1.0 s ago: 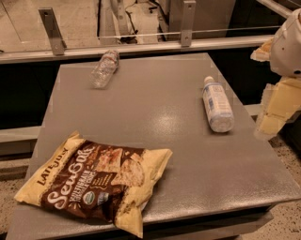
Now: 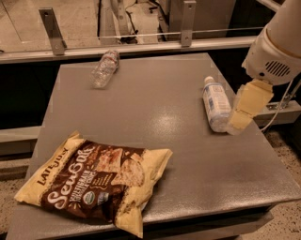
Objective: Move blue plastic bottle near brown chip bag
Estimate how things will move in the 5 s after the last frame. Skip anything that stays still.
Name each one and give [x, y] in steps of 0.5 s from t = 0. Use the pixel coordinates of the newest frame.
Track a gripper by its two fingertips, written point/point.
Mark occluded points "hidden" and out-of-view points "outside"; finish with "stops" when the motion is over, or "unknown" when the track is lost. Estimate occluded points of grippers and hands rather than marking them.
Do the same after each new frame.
blue-labelled plastic bottle: [218, 105] [218, 105] [218, 105] [218, 105] [216, 106] [216, 105] [216, 99] [211, 94] [203, 92] [203, 101] [199, 113]
robot gripper with yellow fingers: [232, 132]/[243, 65] [210, 128]/[232, 72] [192, 125]/[220, 77] [187, 124]/[220, 85] [194, 120]/[220, 95] [203, 113]/[221, 100] [204, 106]/[218, 92] [202, 101]/[212, 87] [199, 101]/[205, 84] [202, 111]/[202, 90] [201, 124]/[197, 100]

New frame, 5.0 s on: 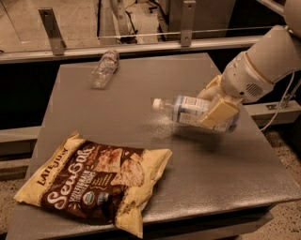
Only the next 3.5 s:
blue-labelled plastic bottle: [199, 113] [188, 125] [181, 138] [178, 148] [179, 155] [181, 158] stops
robot gripper with yellow fingers: [201, 124]/[197, 100] [191, 136]/[185, 112] [184, 150]/[177, 123] [182, 161]/[174, 133] [182, 171]/[174, 137] [198, 186]/[181, 117] [208, 186]/[190, 105] [235, 162]/[217, 87]

